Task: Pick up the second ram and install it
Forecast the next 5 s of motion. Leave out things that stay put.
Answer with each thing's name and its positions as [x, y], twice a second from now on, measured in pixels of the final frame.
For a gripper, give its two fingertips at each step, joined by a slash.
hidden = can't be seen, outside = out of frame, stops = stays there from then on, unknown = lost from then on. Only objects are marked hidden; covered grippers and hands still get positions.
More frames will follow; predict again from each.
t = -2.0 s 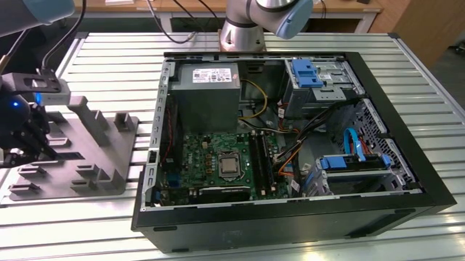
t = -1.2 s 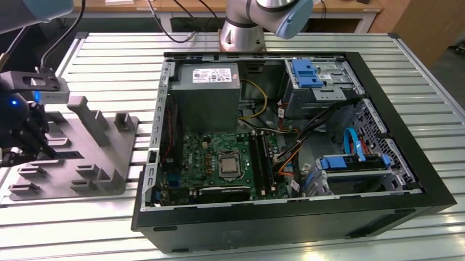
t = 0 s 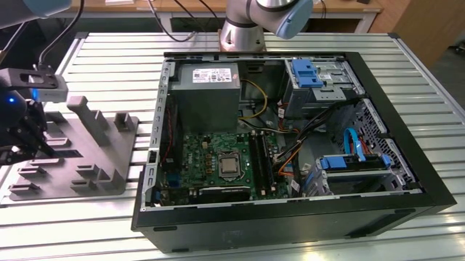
RAM stick: [46, 155] [44, 154] [42, 152] [40, 149] [37, 147] [35, 145] [32, 142] [29, 140] [26, 137] [23, 135] [21, 133]
gripper: [52, 160]/[51, 162] [51, 159]/[50, 161] [49, 157]/[48, 159] [47, 155]/[46, 157] [45, 153]/[44, 155] [42, 151]/[41, 153] [38, 148]/[38, 150] [35, 145]/[34, 147] [32, 143]/[31, 144] [30, 141]/[29, 143] [28, 139]/[27, 141]

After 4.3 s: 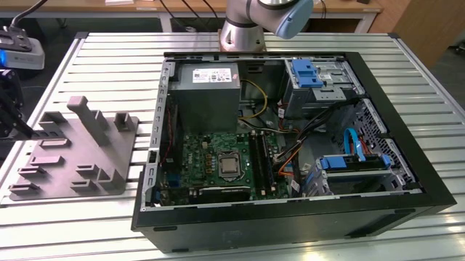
RAM stick: [24, 136] [22, 133] [20, 131] [18, 129] [16, 127] [14, 126] [12, 124] [10, 122] [7, 120] [5, 117] [2, 115]
gripper: [31, 142]/[30, 143] [29, 140]/[28, 142] [27, 138]/[26, 140] [24, 136]/[24, 138] [22, 134]/[21, 136] [20, 132]/[19, 134] [18, 130]/[17, 132] [16, 129]/[15, 131] [14, 127]/[13, 129] [12, 125]/[11, 127] [9, 122]/[8, 125]

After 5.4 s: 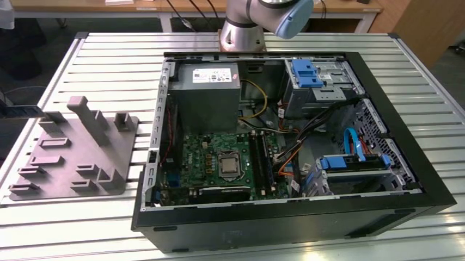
RAM stick: [0, 112] [0, 110] [0, 107] [0, 107] [3, 107] [15, 107] [27, 106] [38, 106] [47, 106] [55, 106] [63, 106]
gripper: [6, 121]/[5, 123] [2, 117]/[1, 119] [1, 116]/outside [1, 116]/[0, 118] [10, 115]/[9, 117] [24, 115]/[23, 117] [35, 114]/[34, 116] [45, 114]/[44, 116] [55, 113]/[54, 115] [63, 113]/[63, 115] [72, 112]/[71, 114]

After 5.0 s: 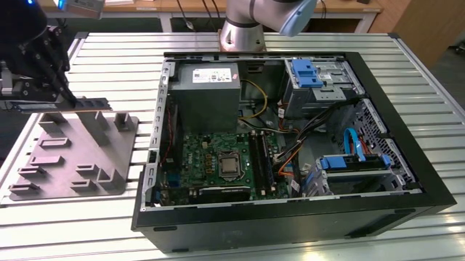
RAM stick: [63, 106] [72, 105] [81, 105] [90, 105] [99, 104] [108, 104] [117, 103] [126, 103] [136, 103] [144, 102] [152, 102]
gripper: [72, 112]/[71, 114] [81, 112]/[80, 114] [90, 111]/[89, 113] [99, 111]/[98, 113] [108, 111]/[108, 113] [117, 110]/[117, 112] [126, 110]/[126, 112] [135, 109]/[135, 111] [144, 109]/[144, 111] [152, 108]/[152, 110] [160, 108]/[159, 110]

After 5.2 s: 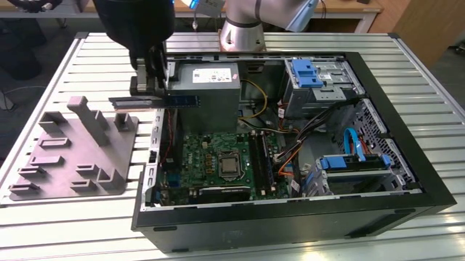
RAM stick: [155, 102] [162, 102] [171, 101] [179, 101] [188, 101] [197, 100] [205, 100] [213, 99] [222, 99] [231, 99] [239, 99]
gripper: [163, 108]/[162, 110] [170, 108]/[170, 109] [178, 107]/[178, 109] [186, 107]/[186, 109] [194, 106]/[194, 108] [202, 106]/[202, 108] [211, 105]/[211, 107] [219, 105]/[219, 107] [227, 104]/[227, 106] [235, 104]/[235, 106] [244, 103]/[244, 105]

